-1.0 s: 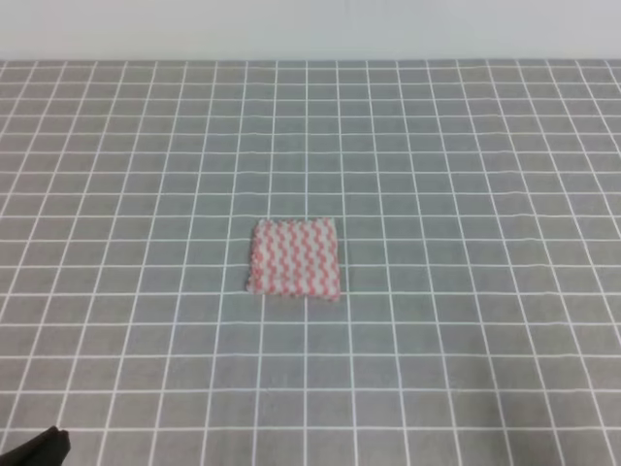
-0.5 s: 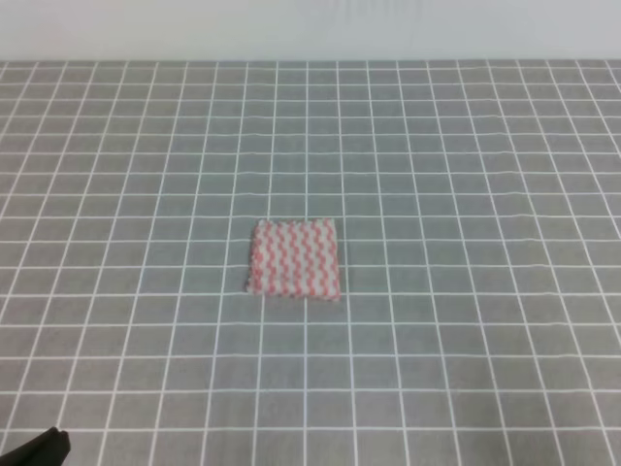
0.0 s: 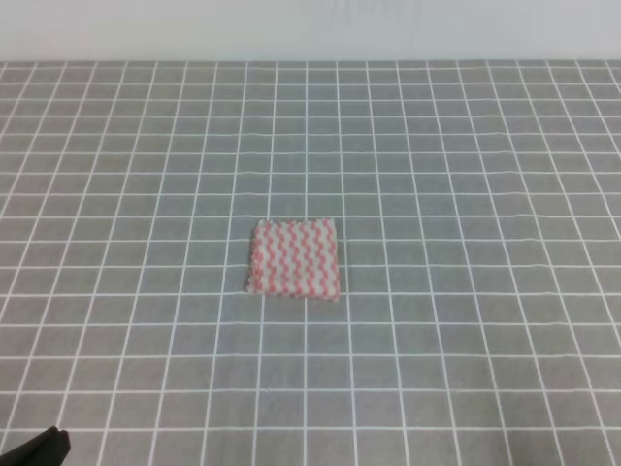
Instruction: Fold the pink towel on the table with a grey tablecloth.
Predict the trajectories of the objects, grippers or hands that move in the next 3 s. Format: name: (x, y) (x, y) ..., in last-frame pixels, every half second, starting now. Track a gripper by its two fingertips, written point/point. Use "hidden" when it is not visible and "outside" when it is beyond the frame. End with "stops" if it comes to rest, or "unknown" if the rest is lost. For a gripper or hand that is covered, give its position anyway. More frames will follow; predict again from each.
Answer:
left gripper: (54, 428)/(66, 433) (54, 428)/(66, 433) (19, 417)/(32, 422) (26, 430)/(39, 435) stops

